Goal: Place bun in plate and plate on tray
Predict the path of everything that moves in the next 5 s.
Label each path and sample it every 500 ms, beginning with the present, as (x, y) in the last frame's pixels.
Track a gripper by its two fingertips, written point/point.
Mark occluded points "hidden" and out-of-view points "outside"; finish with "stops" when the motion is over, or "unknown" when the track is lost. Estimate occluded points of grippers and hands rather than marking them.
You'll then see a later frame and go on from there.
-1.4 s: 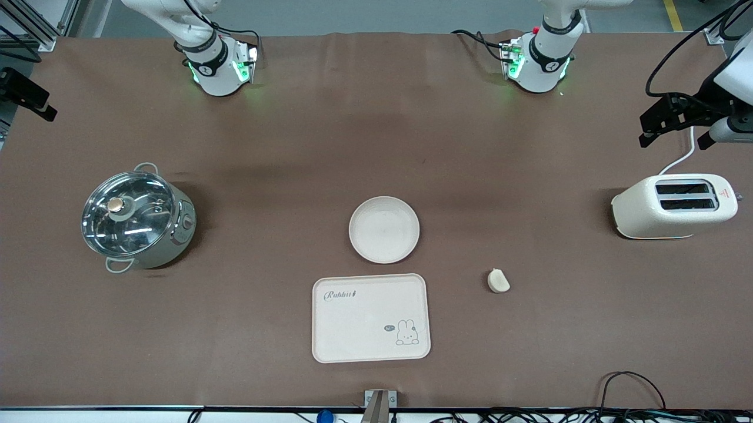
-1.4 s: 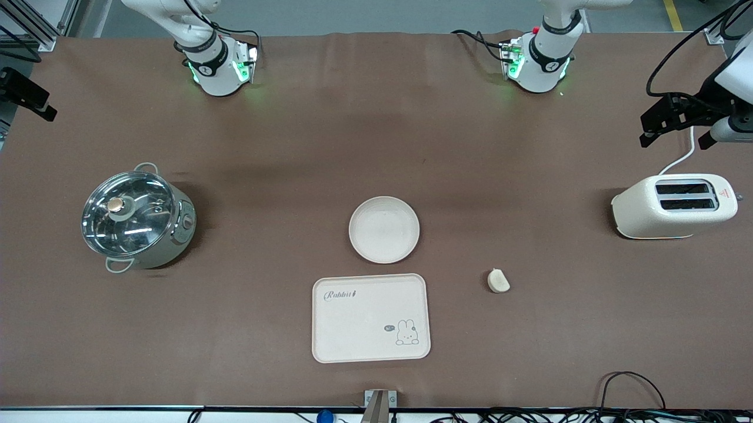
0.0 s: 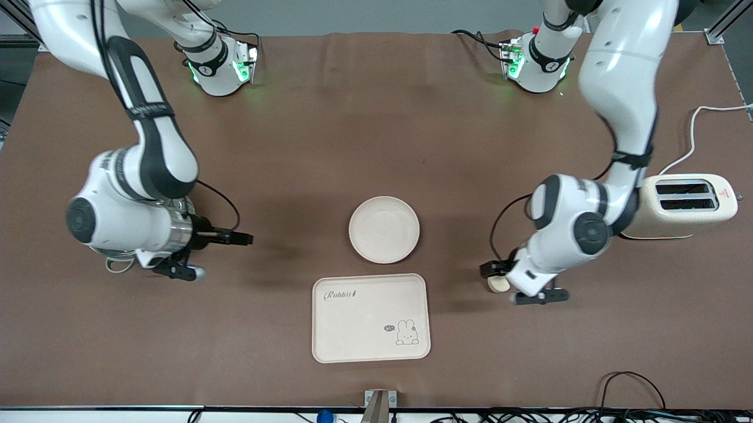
round cream plate: (384, 229) (384, 229) (384, 229) (383, 229) (382, 233) (384, 242) (381, 258) (374, 302) (370, 310) stops
small white bun: (499, 281) (499, 281) (499, 281) (492, 283) (436, 267) (401, 256) (391, 275) (379, 322) (374, 330) stops
robot's left gripper: (486, 275)/(517, 273) (484, 285)/(515, 285) (494, 288)/(514, 288) (492, 289)/(495, 289) (433, 274)/(435, 273) (396, 257)/(406, 252) (425, 267)/(457, 257) (549, 242)/(594, 242) (625, 172)/(678, 171) (634, 158)/(686, 162) (637, 158)/(689, 163)
robot's right gripper: (222, 235)/(250, 239) (291, 229)/(319, 233) (333, 218)/(359, 220) (345, 225)/(353, 225) (350, 228)/(351, 228) (352, 237)/(353, 237) (348, 247)/(349, 247) (341, 294)/(343, 294) (334, 299)/(338, 300) (294, 283)/(319, 289) (176, 243)/(210, 249)

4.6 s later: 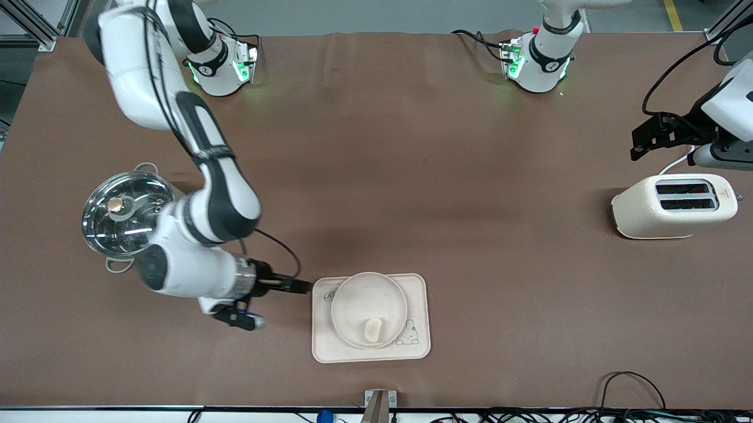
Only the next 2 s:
robot's right gripper: (282, 281)/(310, 287) (160, 232)/(194, 238) (38, 123)/(86, 129) outside/(30, 77) outside/(50, 116)

